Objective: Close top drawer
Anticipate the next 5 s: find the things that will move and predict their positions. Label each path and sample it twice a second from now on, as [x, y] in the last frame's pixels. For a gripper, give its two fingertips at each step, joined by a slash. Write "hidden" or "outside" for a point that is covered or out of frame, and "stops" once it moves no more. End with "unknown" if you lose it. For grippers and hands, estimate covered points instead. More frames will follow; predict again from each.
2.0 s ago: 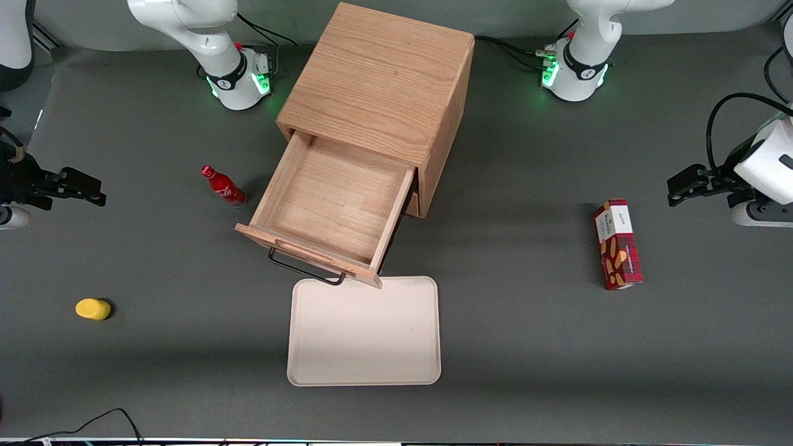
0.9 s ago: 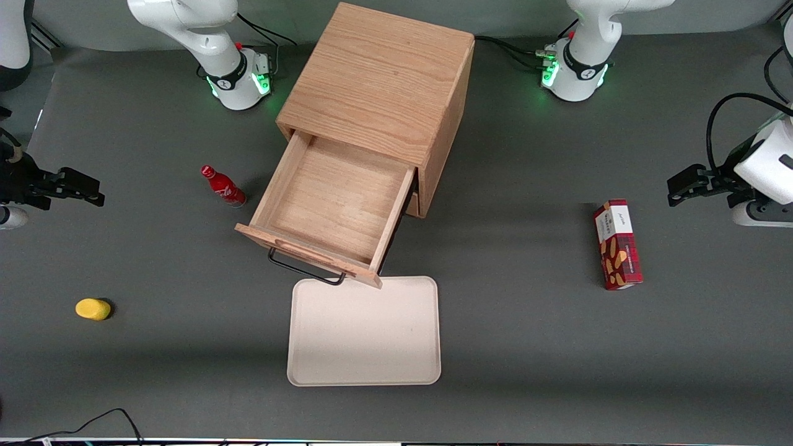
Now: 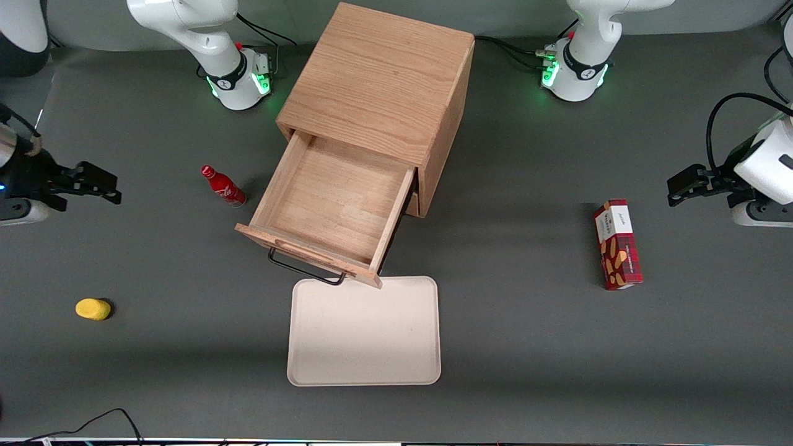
gripper: [71, 207]/[121, 200] [144, 200]/[191, 183] [163, 206]/[210, 187] [187, 240]/[228, 212] [211, 275]/[246, 241] [247, 288]/[278, 253] [259, 298]/[287, 264] [270, 297]/[297, 263] [276, 297]/[302, 263] stops

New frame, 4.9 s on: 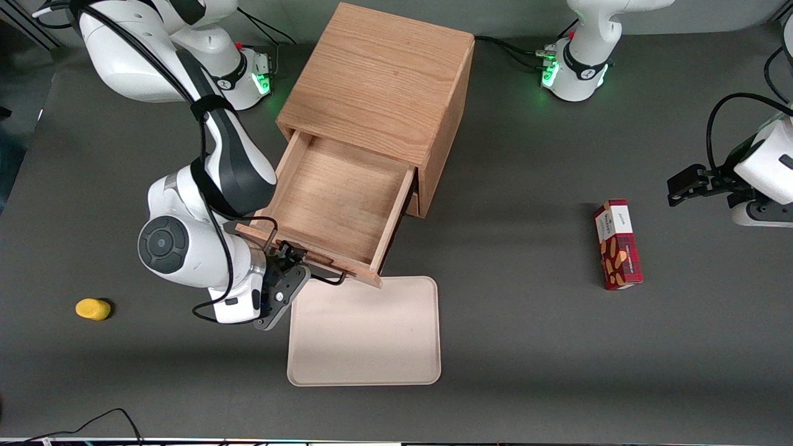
wooden top drawer: [335, 203] [335, 205] [335, 206] [336, 205] [338, 198] [339, 195] [339, 195] [339, 195] [341, 192] [345, 184] [349, 176]
gripper: [278, 300]/[304, 266] [276, 303]/[302, 270] [277, 305]/[304, 273] [278, 304]/[305, 272] [285, 292]/[312, 260] [286, 288]/[313, 256] [286, 288]/[312, 256] [286, 287]/[312, 256] [286, 283]/[313, 252] [291, 274]/[317, 245] [295, 266]/[322, 237]

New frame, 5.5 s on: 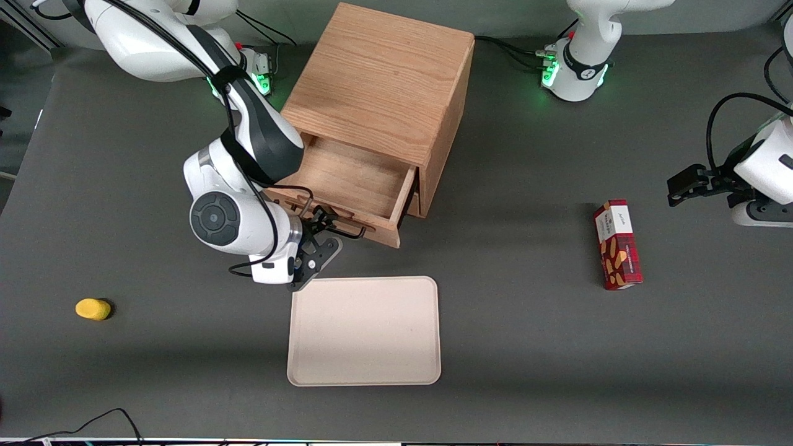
wooden top drawer: [352, 168] [354, 163] [356, 159] [358, 154] [361, 146] [365, 139] [367, 132] [370, 127] stops
gripper: [305, 254]/[332, 226] [310, 247]/[338, 219] [310, 242]/[339, 215] [312, 234]/[341, 208] [319, 225]/[349, 200] [321, 218]/[351, 194] [324, 208]/[354, 183] [327, 200]/[357, 178] [328, 195]/[359, 174] [329, 199]/[358, 174] [329, 202]/[355, 174]

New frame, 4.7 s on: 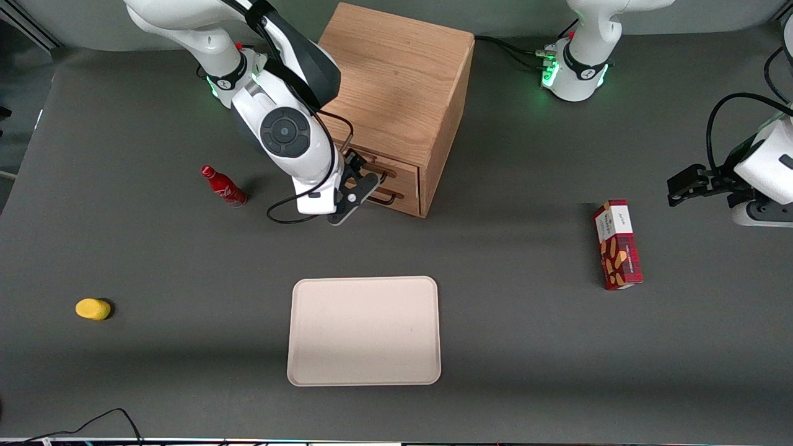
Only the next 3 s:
gripper: [329, 202]/[356, 175] [329, 202]/[355, 174] [329, 201]/[355, 173] [323, 196]/[350, 168] [311, 186]/[341, 155] [243, 194]/[282, 166] [155, 224]/[203, 208]

